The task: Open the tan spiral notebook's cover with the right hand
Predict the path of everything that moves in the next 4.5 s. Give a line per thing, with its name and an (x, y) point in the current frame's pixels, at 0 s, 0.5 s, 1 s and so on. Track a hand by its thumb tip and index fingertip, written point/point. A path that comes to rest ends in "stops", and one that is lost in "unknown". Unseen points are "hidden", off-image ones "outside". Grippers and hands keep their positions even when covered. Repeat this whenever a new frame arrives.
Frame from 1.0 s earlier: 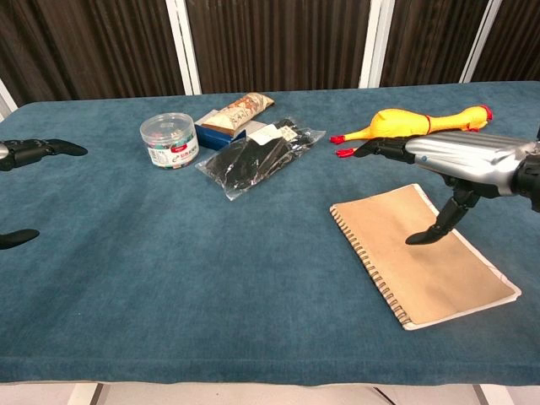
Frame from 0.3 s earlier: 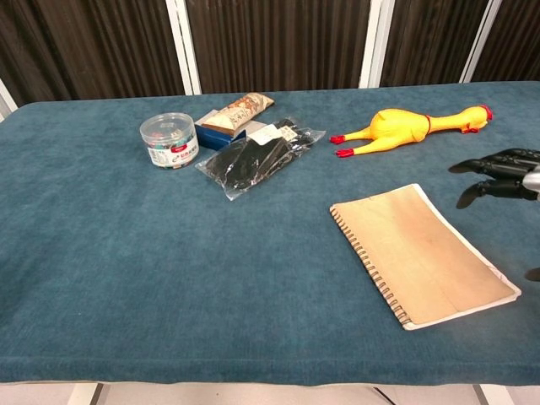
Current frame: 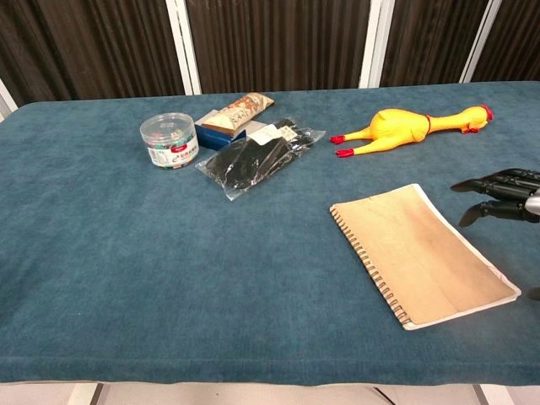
tan spiral notebook: (419, 254) (419, 254) (418, 253) (414, 251) (402, 242) (381, 223) (348, 212) (321, 230) (321, 235) (321, 235)
right robot hand: (528, 294)/(461, 225) (501, 304)/(440, 235) (499, 299)/(439, 231) (492, 295)/(434, 227) (472, 282)/(420, 219) (433, 252)/(392, 198) (360, 227)/(318, 173) (270, 239)/(210, 170) (273, 240)/(211, 160) outside

